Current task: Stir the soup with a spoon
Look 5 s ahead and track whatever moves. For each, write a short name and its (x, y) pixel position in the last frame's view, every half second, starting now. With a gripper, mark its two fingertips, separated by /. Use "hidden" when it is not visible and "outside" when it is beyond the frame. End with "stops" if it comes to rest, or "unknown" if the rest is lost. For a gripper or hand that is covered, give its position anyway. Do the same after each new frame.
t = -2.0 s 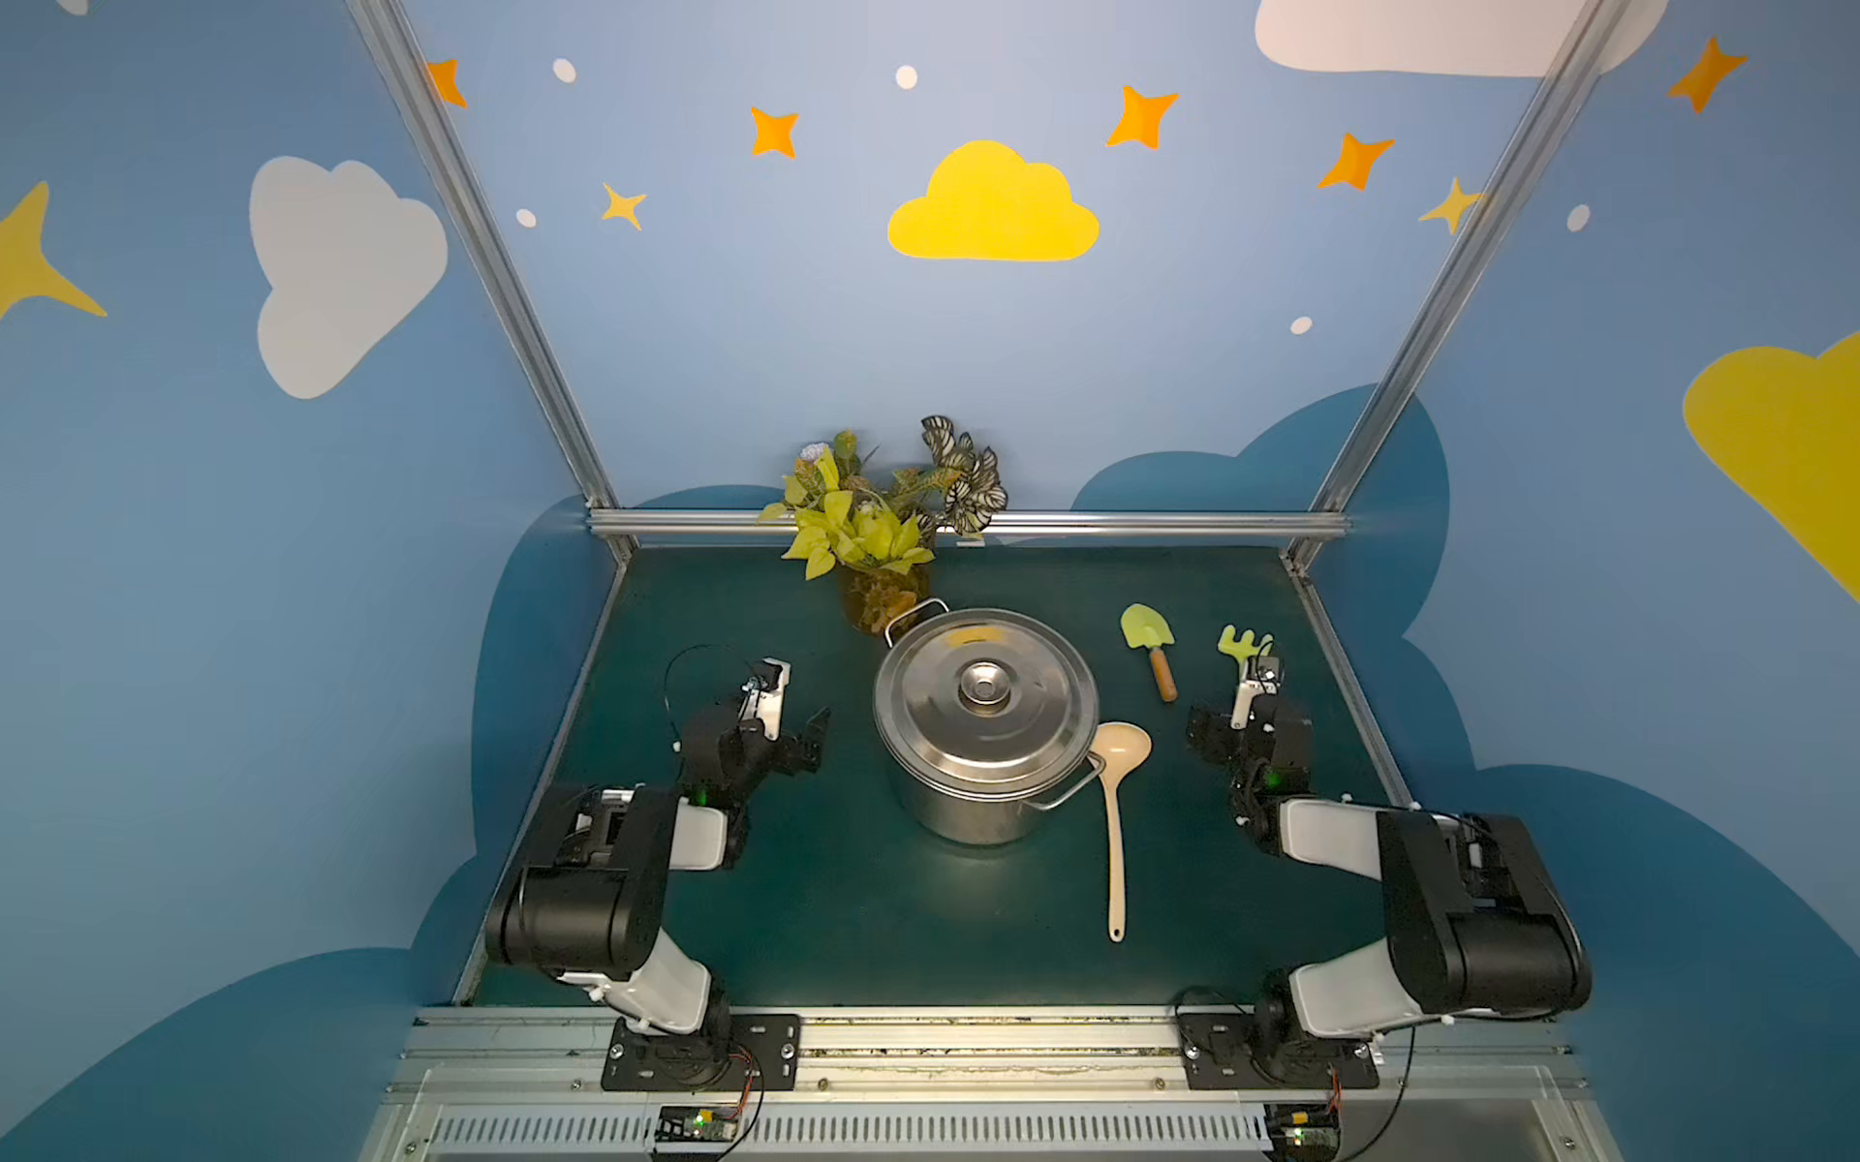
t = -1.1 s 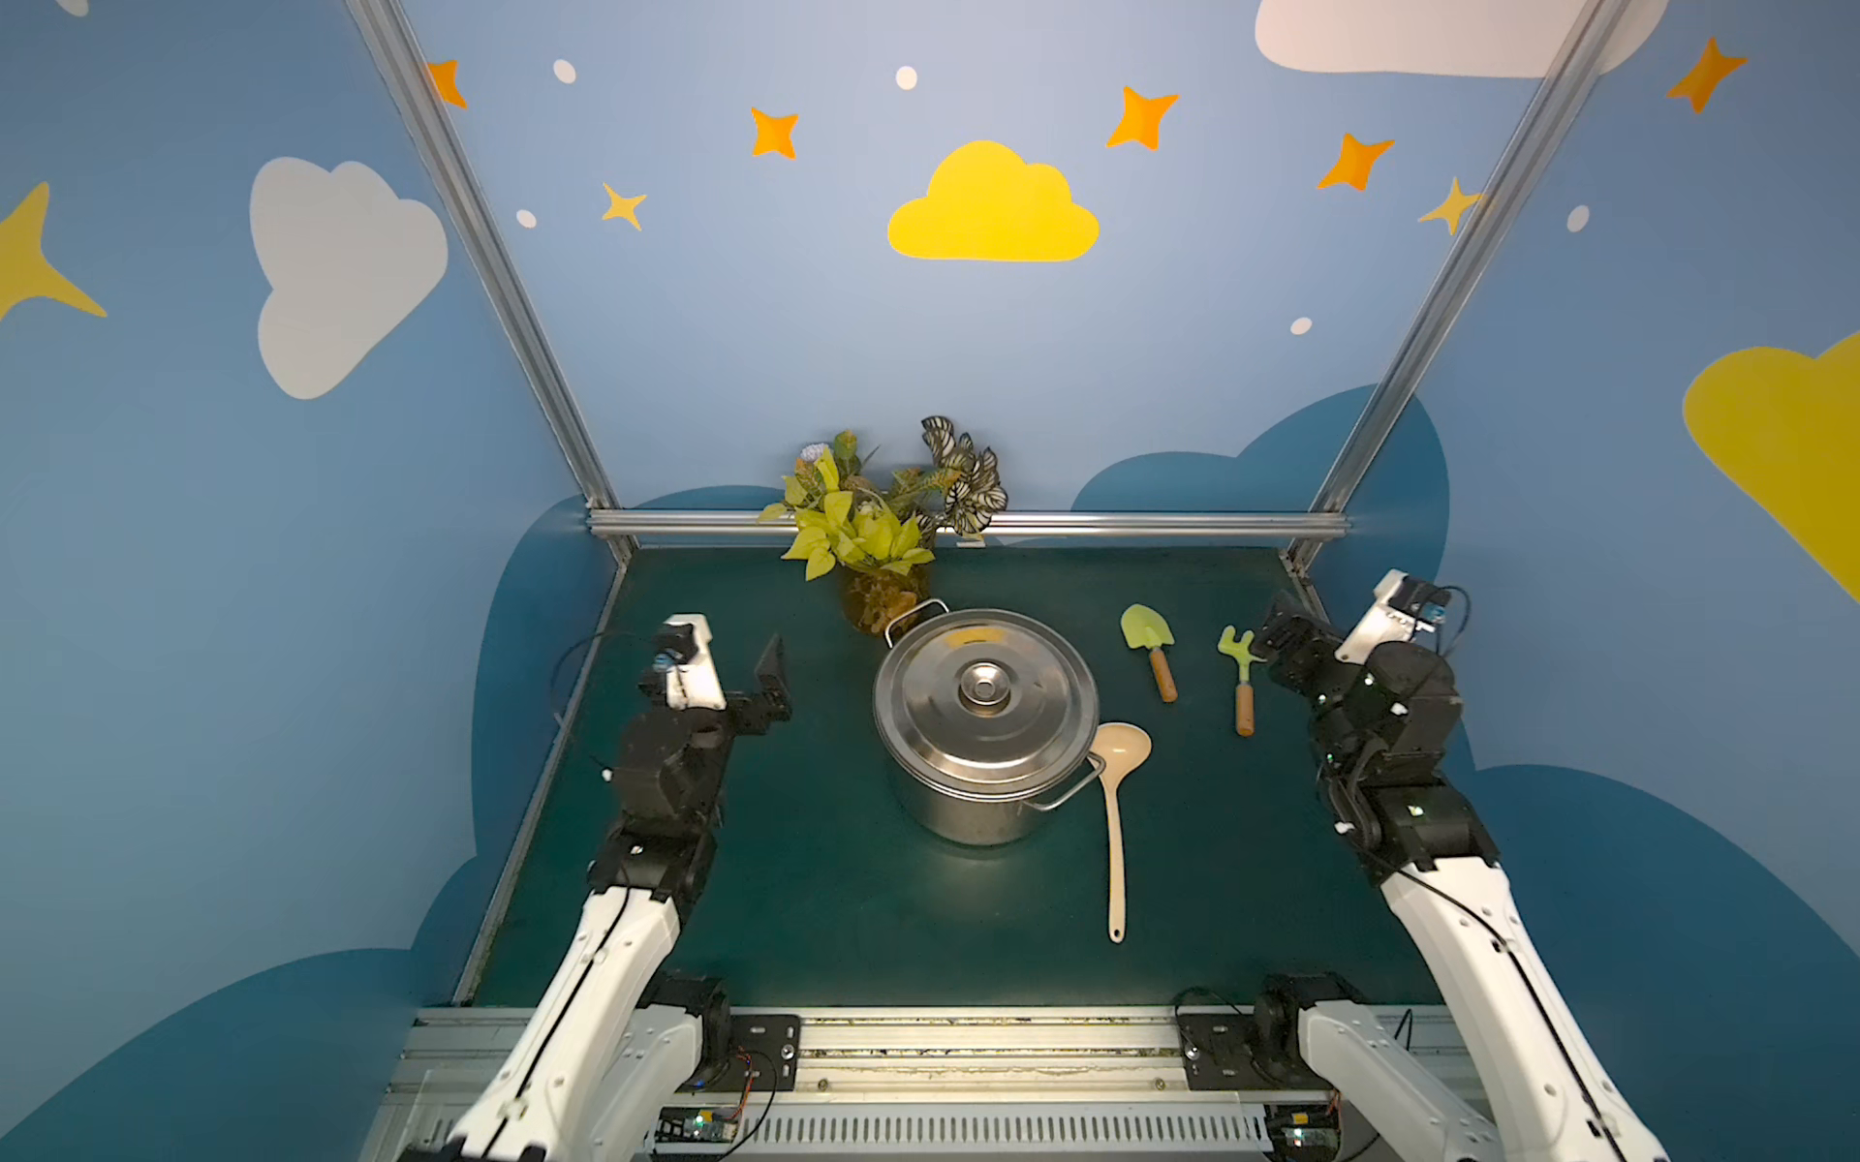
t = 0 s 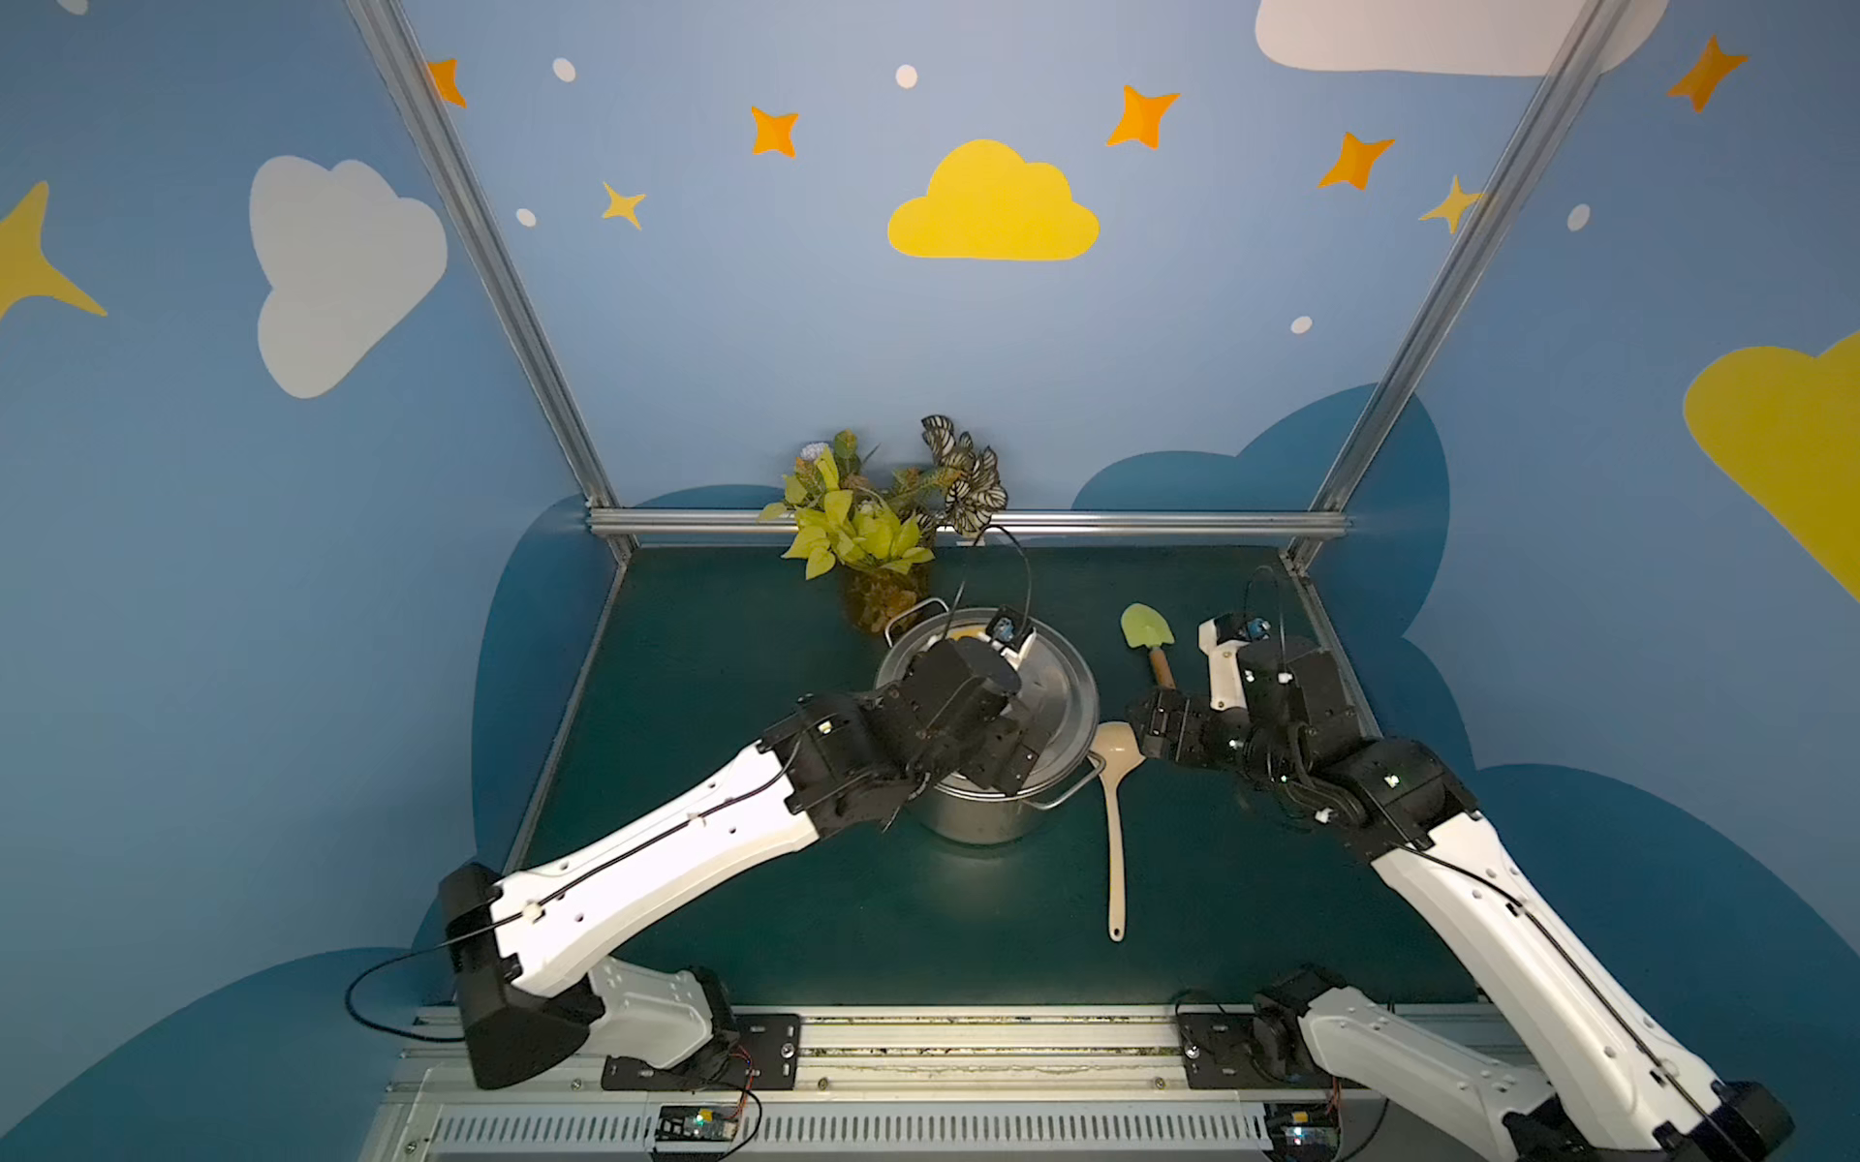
steel pot lid: (985, 700) (985, 700) (987, 699) (989, 698) (991, 697) (991, 697) (991, 697) (991, 697) (991, 697) (945, 657) (741, 749)
left gripper: (1058, 732)/(1032, 767) (1043, 700)/(1008, 738) (1033, 696)/(998, 726) (1023, 692)/(988, 715) (1015, 687)/(980, 705) (1020, 683)/(982, 700) (1020, 688)/(982, 700) (1007, 683)/(980, 695) (1003, 683)/(979, 694) (953, 642)/(930, 651) (753, 744)/(727, 752)

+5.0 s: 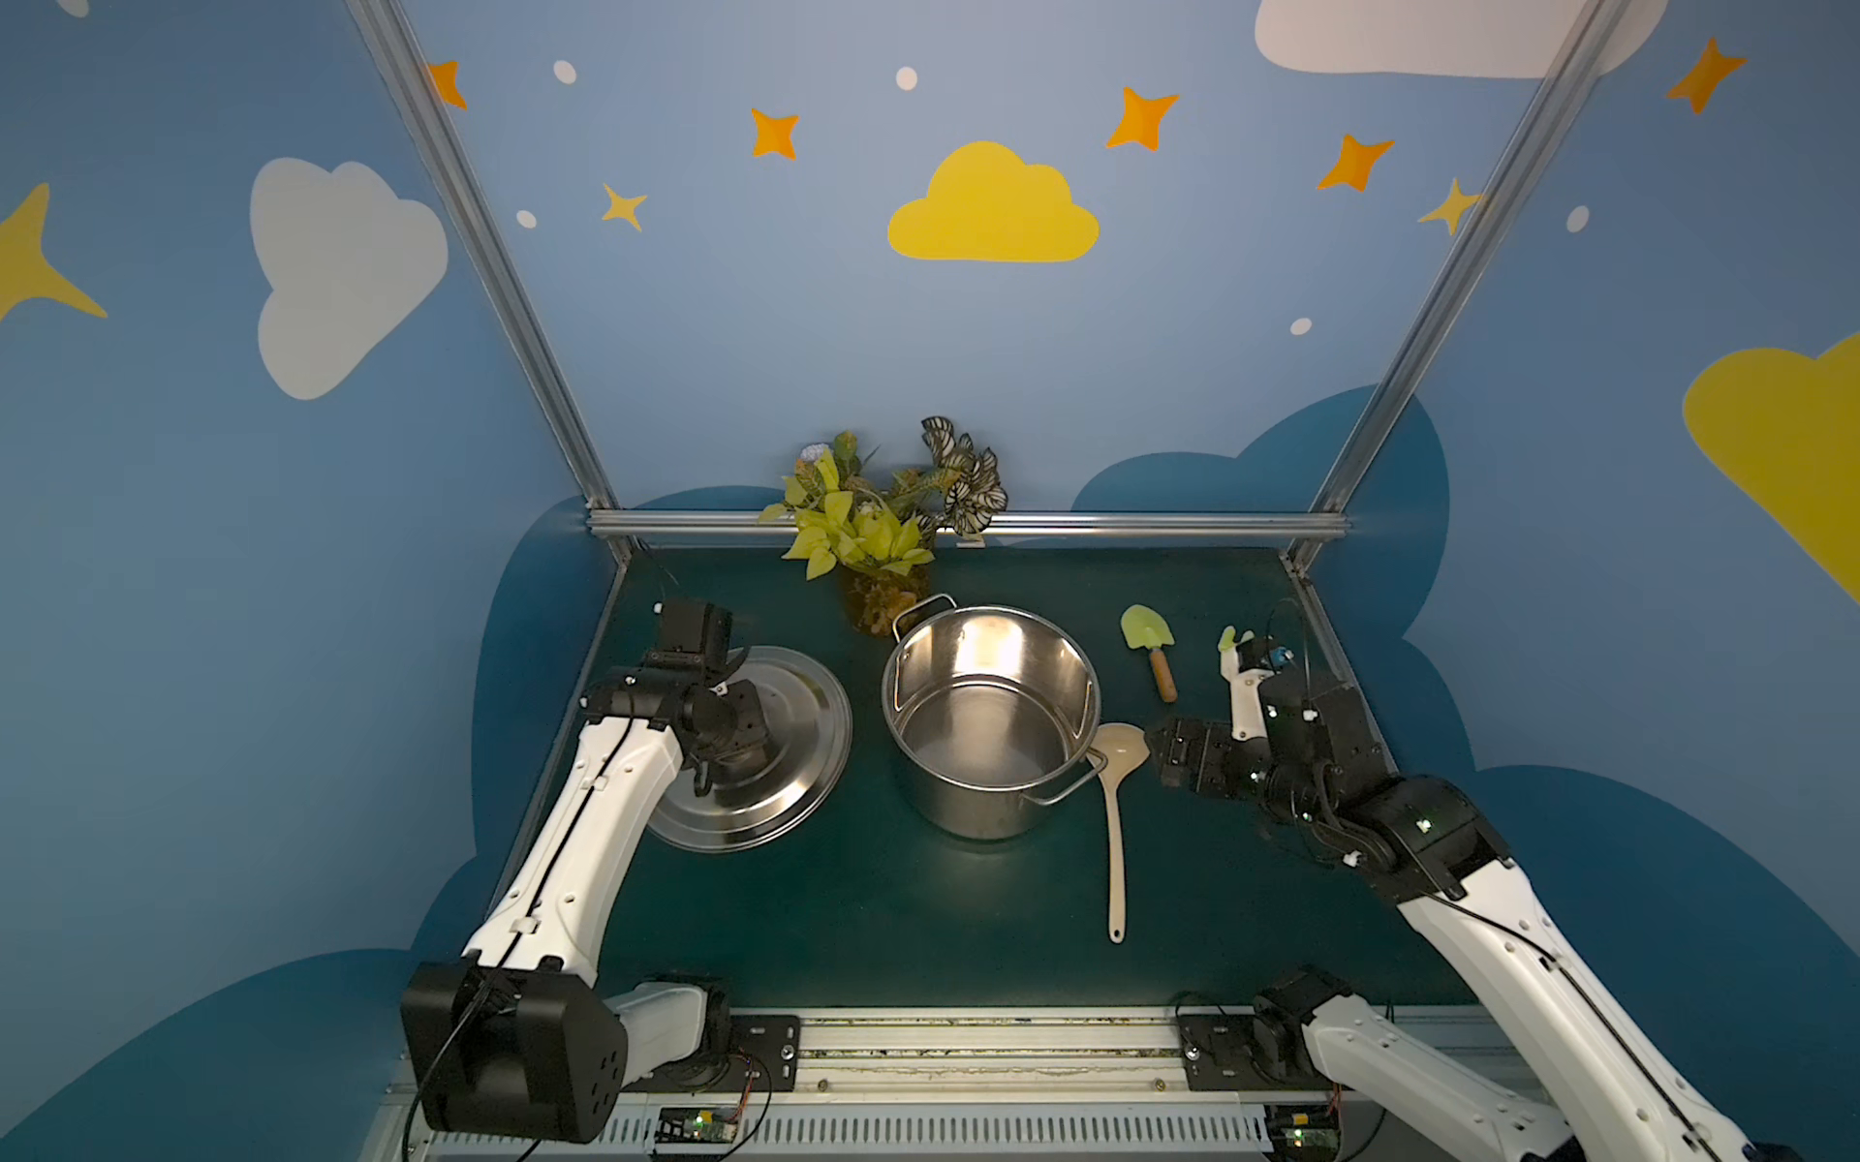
steel pot lid: (741, 749) (719, 777) (721, 803) stops
beige ladle: (1119, 805) (1119, 805) (1119, 805) (1119, 805) (1116, 805) (1116, 805) (1125, 789) (1168, 724) (1138, 653) (1117, 627) (1099, 625)
left gripper: (753, 744)/(727, 752) (731, 774)/(705, 782) (732, 797)/(709, 806) (767, 755)/(718, 773) (822, 694)/(822, 735) (846, 715)/(846, 761) (862, 715)/(862, 766) (956, 723)/(939, 770) (1100, 755)/(1067, 797) (1104, 754)/(1069, 800) (1104, 744)/(1069, 784)
right gripper: (1145, 729)/(1145, 776) (1140, 743)/(1140, 789) (1139, 763)/(1139, 809) (1136, 784)/(1136, 828) (1113, 839)/(1142, 869) (1102, 851)/(1125, 854) (1115, 837)/(1132, 843) (1148, 784)/(1157, 799) (1112, 732)/(1115, 746) (1091, 706)/(1094, 720) (1075, 706)/(1078, 720)

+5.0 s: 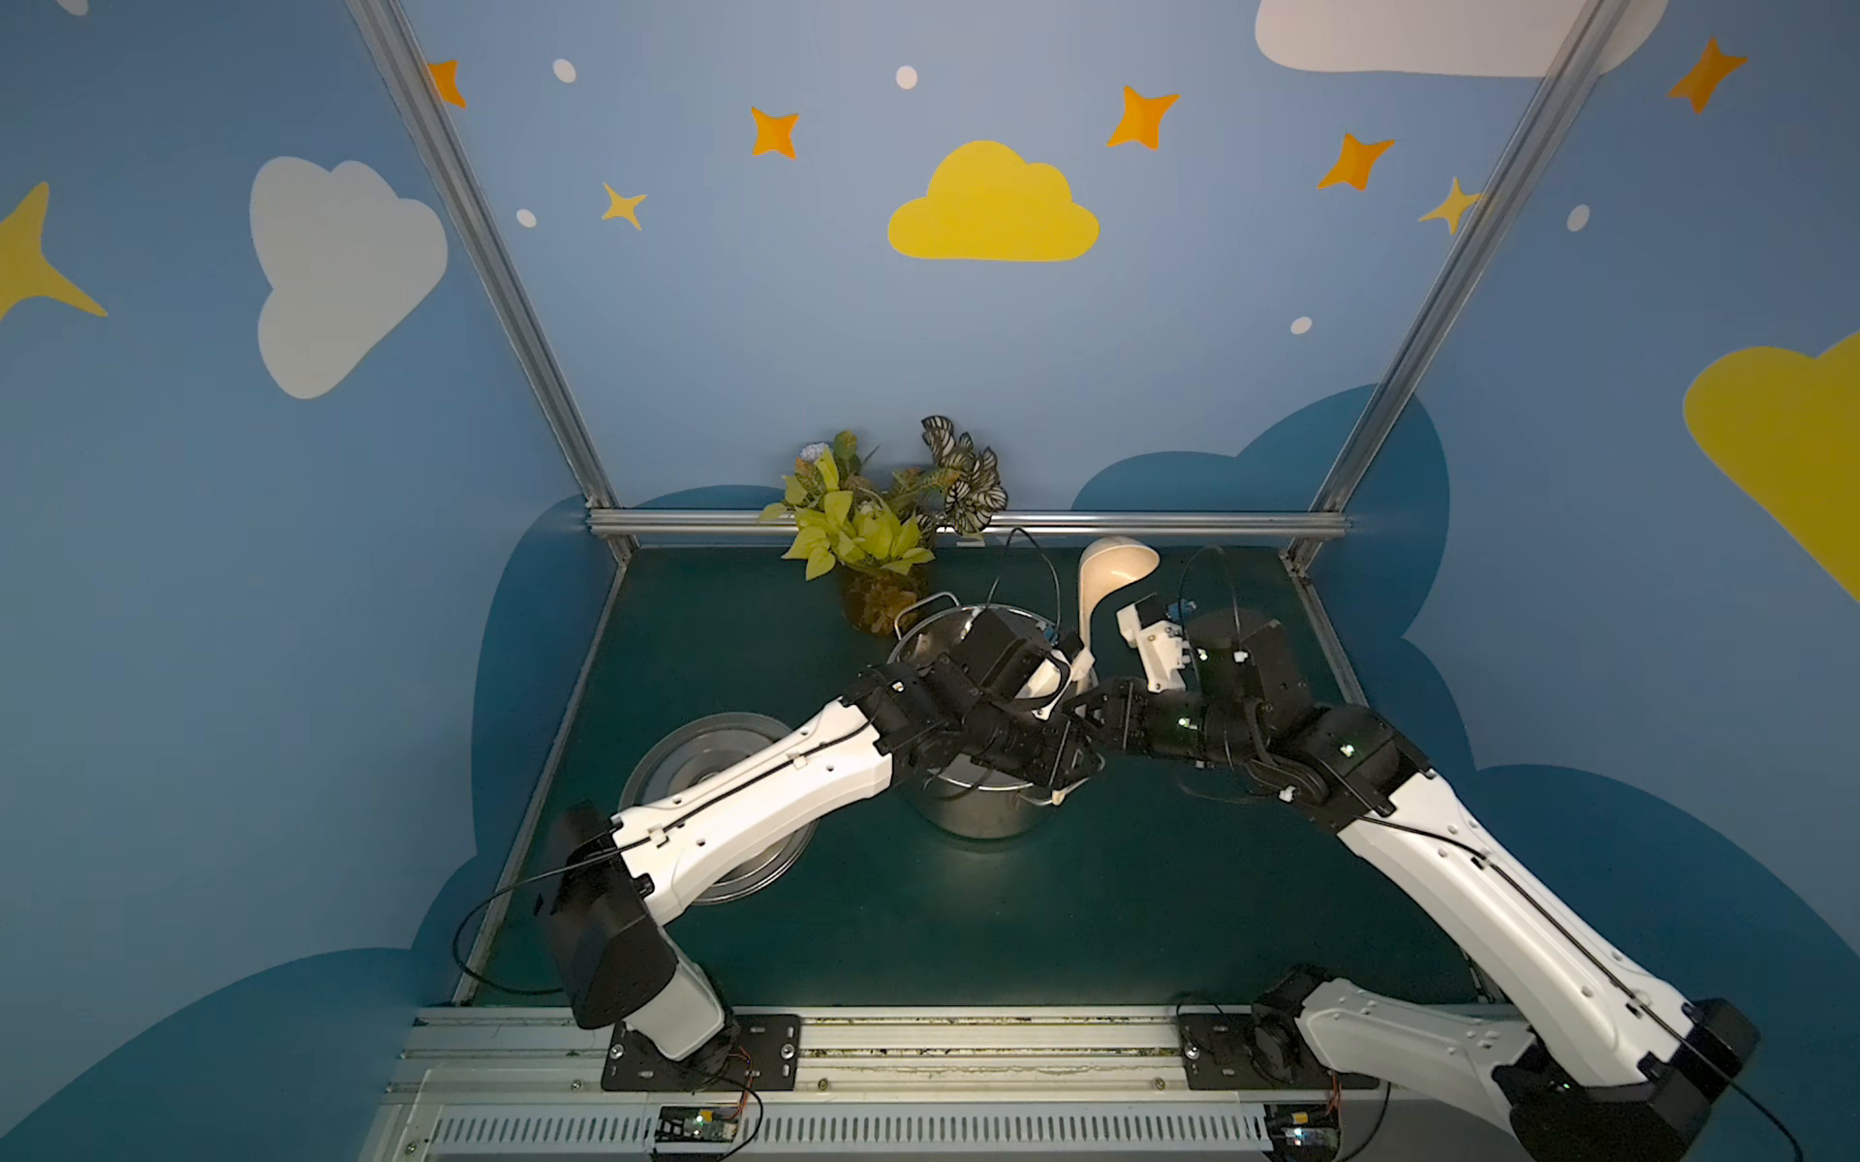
beige ladle: (1099, 625) (1093, 625) (1023, 616) (977, 604) (961, 603) (957, 604) (954, 604) (959, 620) (1019, 616) (1037, 703) (1049, 700)
left gripper: (1104, 744)/(1069, 784) (1087, 741)/(1075, 761) (1052, 723)/(1049, 744) (1041, 694)/(1042, 712) (1044, 677)/(1047, 694) (1049, 672)/(1051, 689) (1049, 669)/(1052, 686) (1025, 655)/(1063, 675) (939, 621)/(971, 644) (876, 638)/(902, 666) (886, 648)/(898, 688)
right gripper: (1075, 706)/(1078, 720) (1072, 703)/(1075, 723) (1116, 697)/(1119, 741) (1065, 693)/(1066, 736) (1050, 696)/(1048, 726) (1047, 693)/(1044, 710) (1046, 689)/(1041, 701) (1054, 691)/(1049, 703) (1136, 681)/(1131, 695) (1137, 699)/(1136, 713) (1107, 671)/(1113, 683)

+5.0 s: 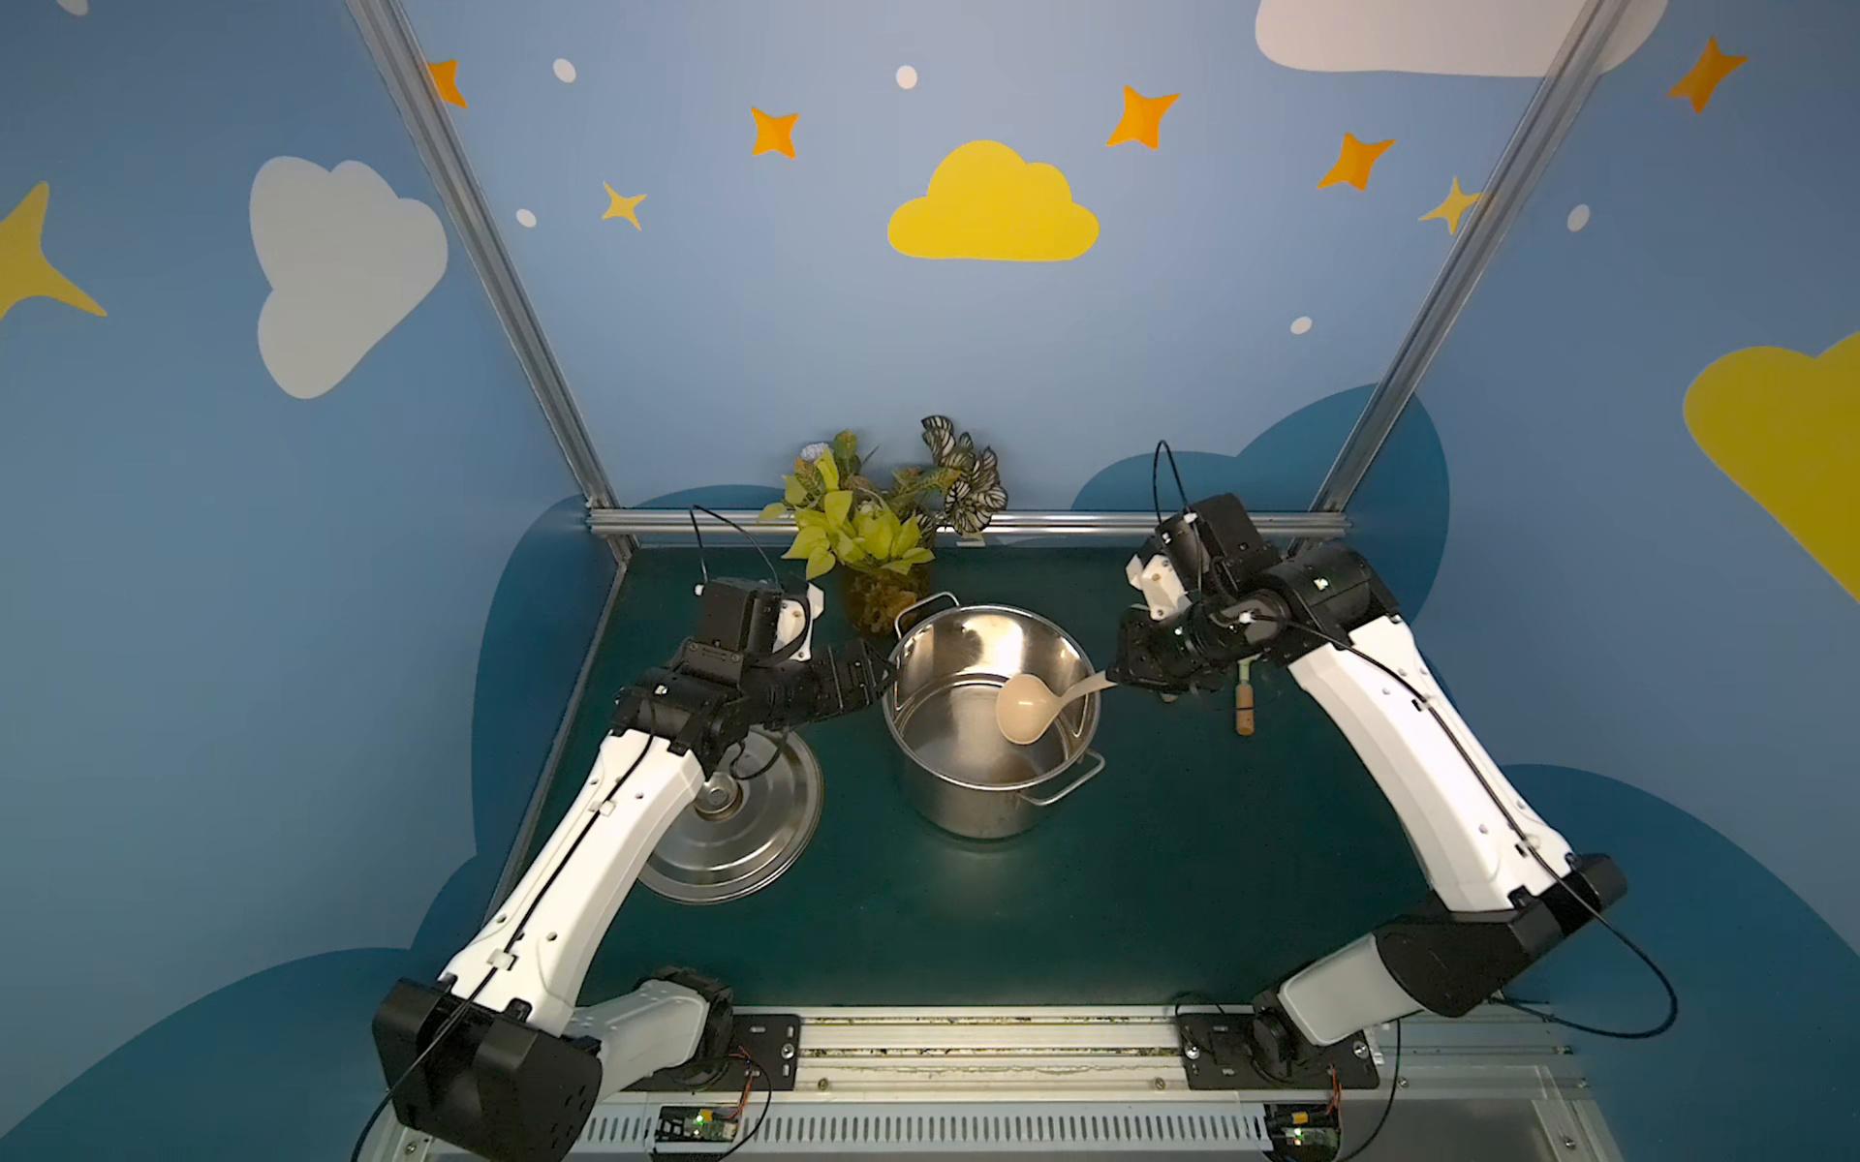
beige ladle: (1049, 700) (1002, 678) (975, 696) (1040, 718) (1017, 680) (959, 715) (1040, 697) (988, 680) (945, 712) (1040, 729) (1009, 690)
left gripper: (886, 648)/(898, 688) (894, 665)/(898, 708) (897, 677)/(897, 720) (895, 686)/(895, 726) (910, 706)/(907, 735) (933, 729)/(930, 744) stops
right gripper: (1107, 671)/(1113, 683) (1044, 641)/(1051, 652) (1010, 653)/(1019, 661) (1067, 677)/(1078, 683) (1043, 642)/(1055, 648) (988, 671)/(1000, 677) (1061, 662)/(1072, 668) (1017, 645)/(1029, 651) (974, 671)/(985, 677) (1061, 691)/(1072, 697) (1033, 656)/(1045, 662)

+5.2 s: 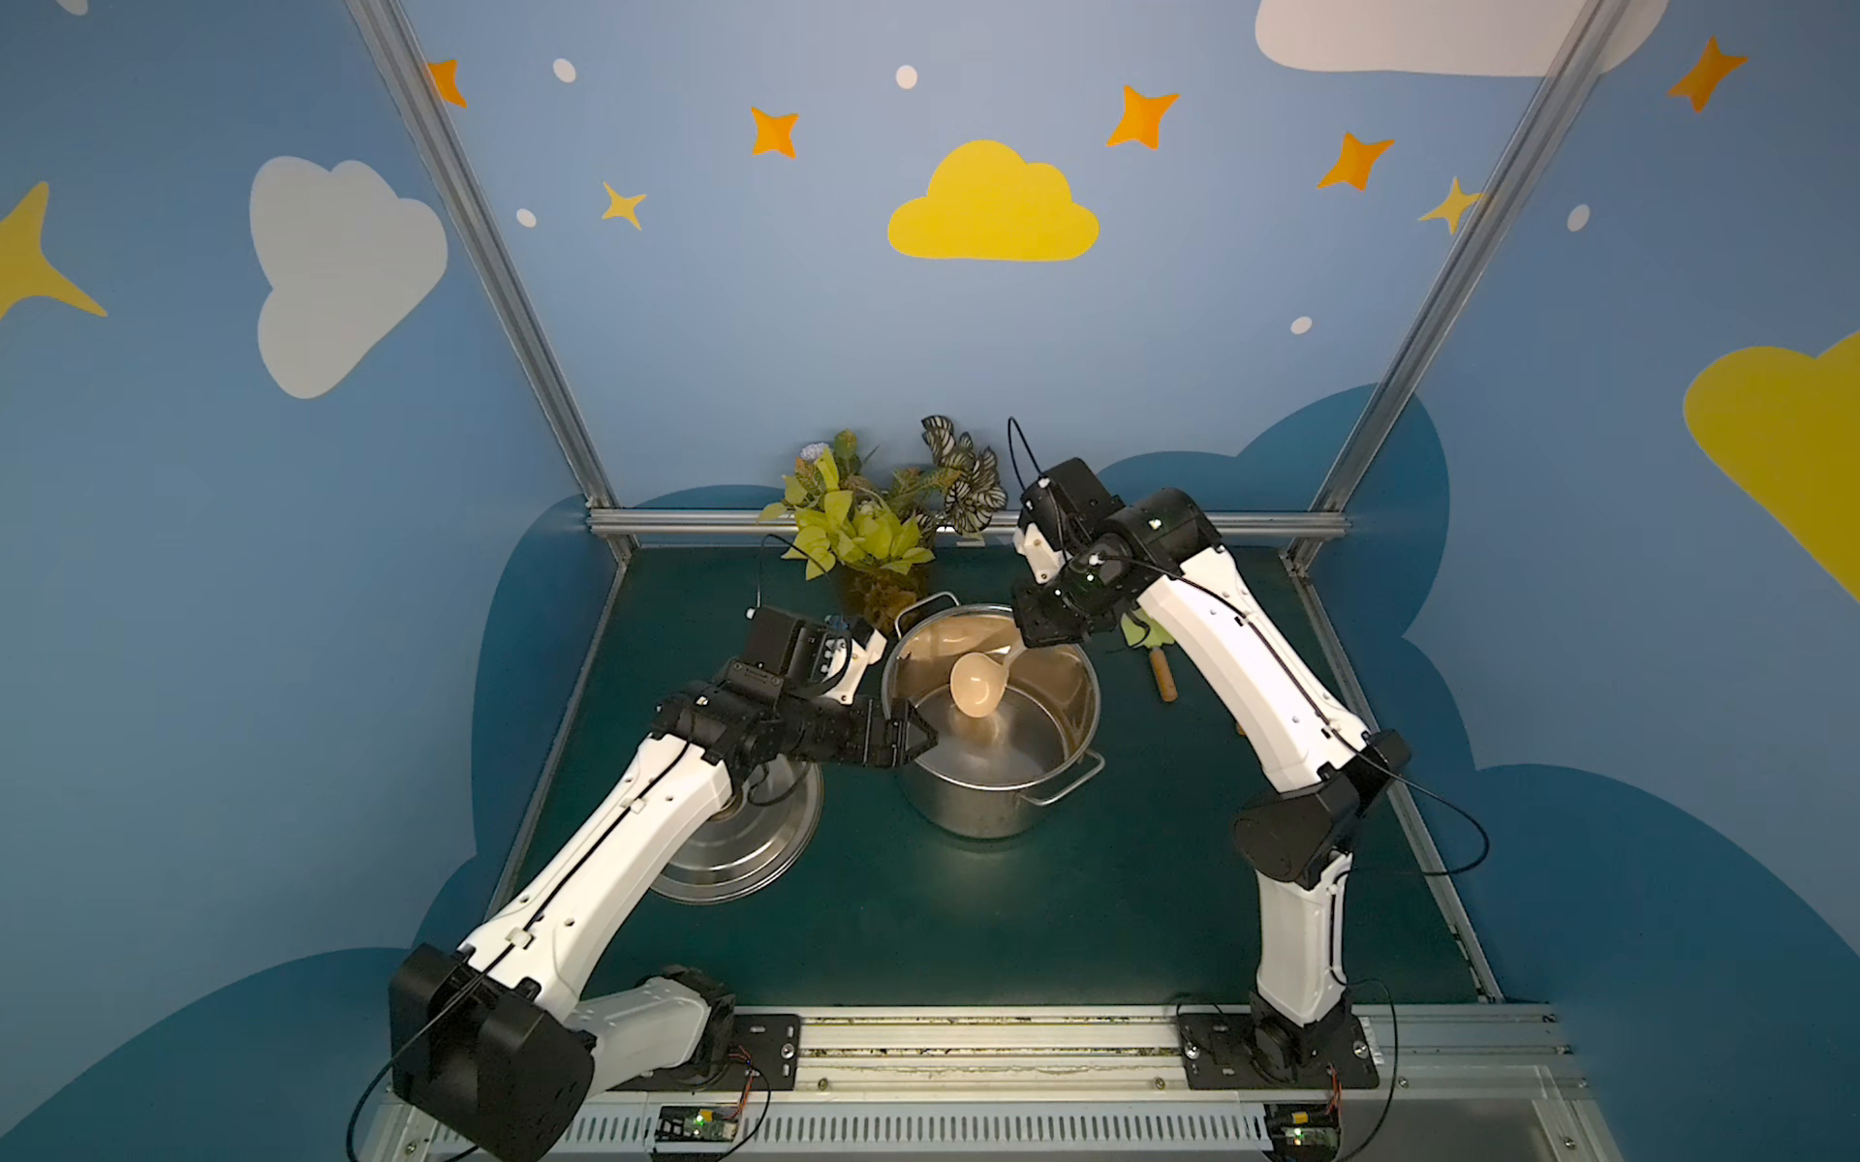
beige ladle: (994, 671) (942, 715) (1017, 712) (1003, 684) (972, 700) (1014, 726) (1010, 693) (969, 713) (1015, 718) (1009, 705) (986, 719)
right gripper: (1020, 639)/(1032, 645) (971, 677)/(982, 683) (1027, 683)/(1039, 688) (1022, 658)/(1034, 664) (998, 675)/(1010, 681) (1022, 703)/(1034, 709) (1021, 670)/(1032, 676) (985, 689)/(997, 695) (1018, 700)/(1030, 706) (1015, 686)/(1026, 692) (997, 697)/(1008, 703)

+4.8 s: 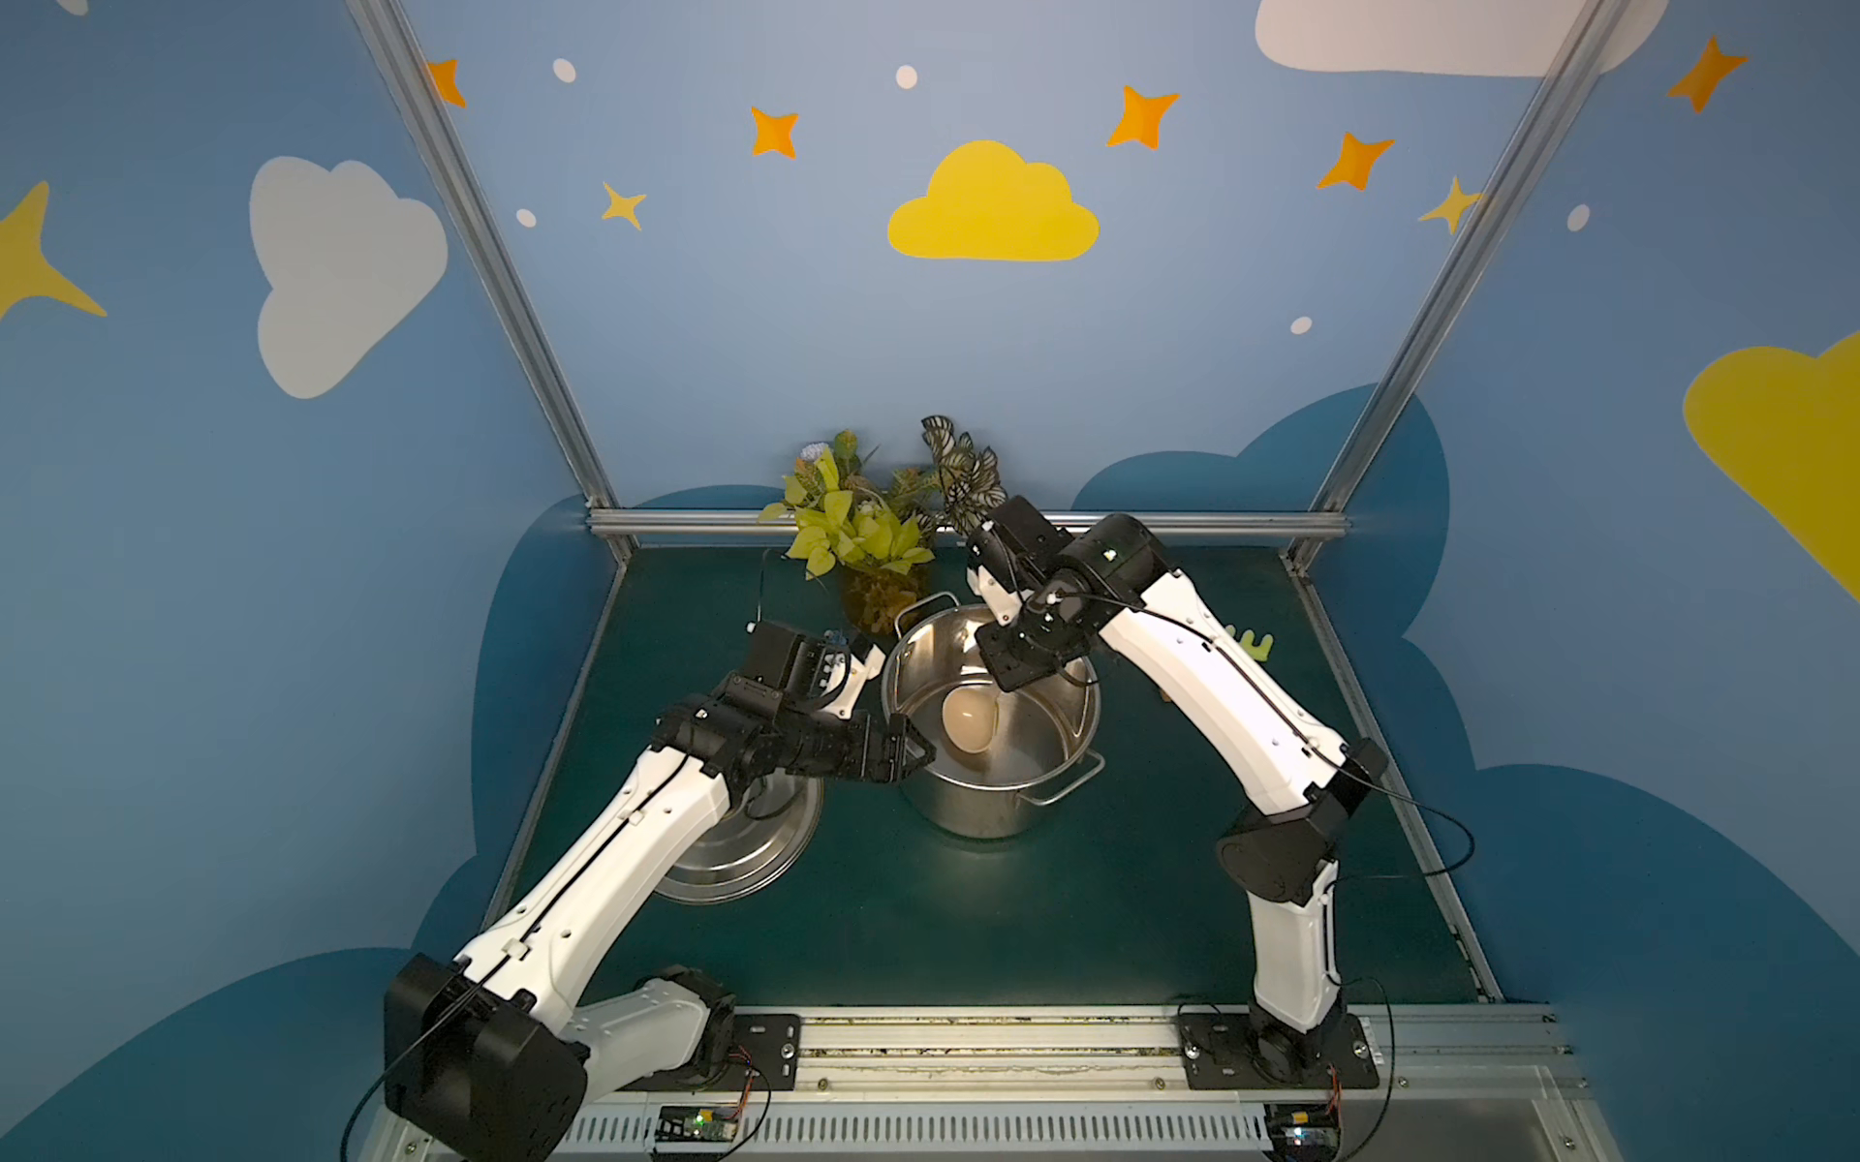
beige ladle: (982, 700) (991, 741) (1052, 700) (982, 678) (953, 720) (1018, 712) (993, 671) (951, 706) (1019, 729) (1026, 692) (959, 696)
right gripper: (994, 677)/(1006, 683) (1000, 720)/(1011, 726) (1052, 680)/(1064, 686) (996, 659)/(1007, 665) (976, 699)/(987, 705) (1034, 700)/(1046, 705) (1002, 654)/(1013, 660) (968, 683)/(979, 689) (1032, 710)/(1044, 716) (1039, 673)/(1050, 679) (983, 669)/(994, 675)

